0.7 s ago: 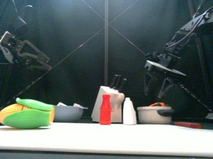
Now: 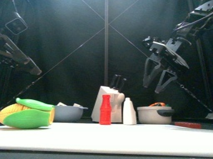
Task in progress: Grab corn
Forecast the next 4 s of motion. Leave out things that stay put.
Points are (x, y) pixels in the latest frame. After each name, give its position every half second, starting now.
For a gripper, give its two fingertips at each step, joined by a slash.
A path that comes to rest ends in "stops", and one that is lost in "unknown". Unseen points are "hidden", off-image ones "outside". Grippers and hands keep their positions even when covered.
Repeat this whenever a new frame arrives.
toy corn: (27, 115) (27, 115) (27, 115) (28, 115) (31, 115) (33, 115) (35, 114) (44, 109) (53, 104)
robot's left gripper: (41, 69)/(26, 58) (39, 76)/(16, 63) (32, 79)/(15, 54) (31, 108)/(11, 90) (37, 121)/(14, 110) (31, 121)/outside (47, 118)/(26, 111) (50, 119)/(35, 115) (57, 99)/(43, 90)
robot's right gripper: (145, 79)/(157, 87) (151, 81)/(162, 89) (153, 84)/(165, 91) (155, 91)/(167, 97) (155, 96)/(167, 100) (156, 96)/(168, 101) (156, 98)/(168, 102) stops

